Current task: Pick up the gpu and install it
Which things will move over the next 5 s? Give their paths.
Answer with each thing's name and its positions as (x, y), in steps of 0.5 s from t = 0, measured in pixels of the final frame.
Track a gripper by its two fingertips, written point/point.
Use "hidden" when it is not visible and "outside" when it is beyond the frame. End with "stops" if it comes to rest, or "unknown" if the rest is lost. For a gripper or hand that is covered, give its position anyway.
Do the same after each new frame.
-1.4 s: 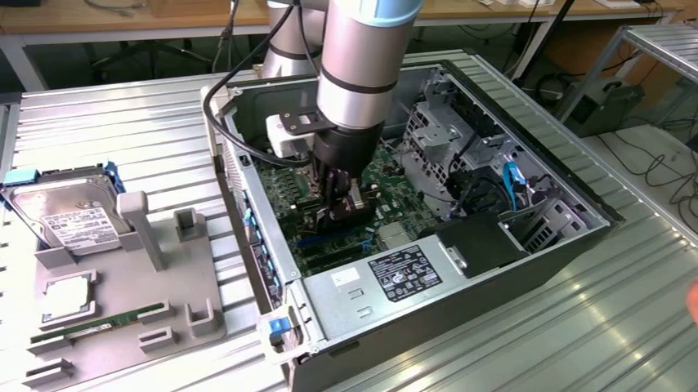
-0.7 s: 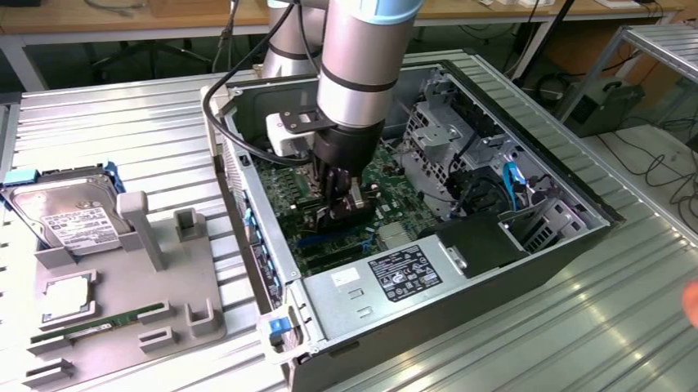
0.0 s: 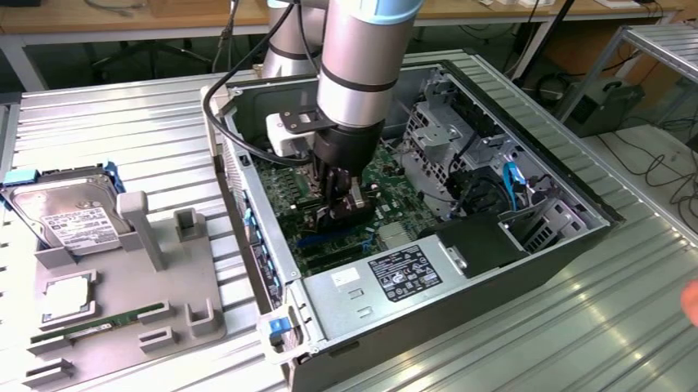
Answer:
gripper: (328, 213)/(333, 221) (328, 213)/(332, 221) (328, 213)/(332, 222) (328, 214)/(332, 223) (327, 215)/(332, 224) (327, 216)/(332, 224) (327, 214)/(333, 226) (326, 213)/(333, 226) (327, 207)/(334, 220) (328, 197)/(335, 210) (334, 196)/(338, 202)

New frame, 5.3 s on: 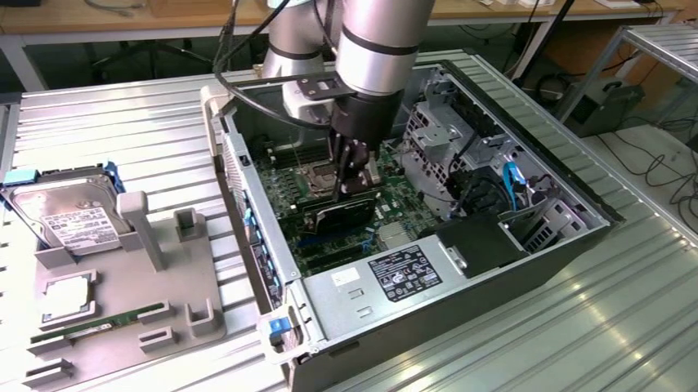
gripper: (343, 197)/(343, 197) (348, 196)/(349, 196) (348, 196)/(349, 196) (340, 198)/(340, 198) (328, 202)/(328, 203) (323, 207)/(323, 207) (320, 211)/(320, 211) (319, 213)/(319, 213) stops

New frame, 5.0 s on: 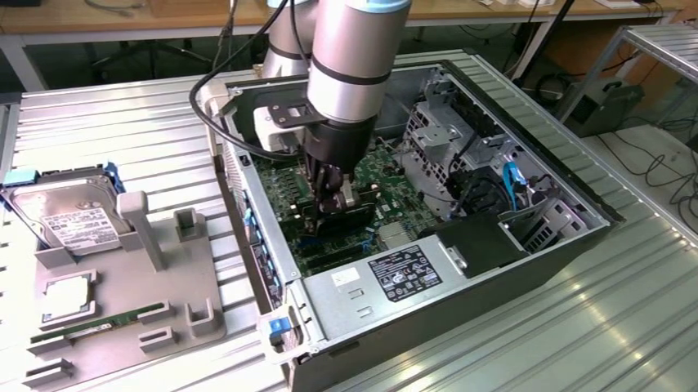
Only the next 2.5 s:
gripper: (320, 217)/(321, 218) (322, 214)/(322, 214) (328, 211)/(328, 211) (340, 207)/(341, 207) (348, 202)/(348, 203) (350, 199)/(350, 200)

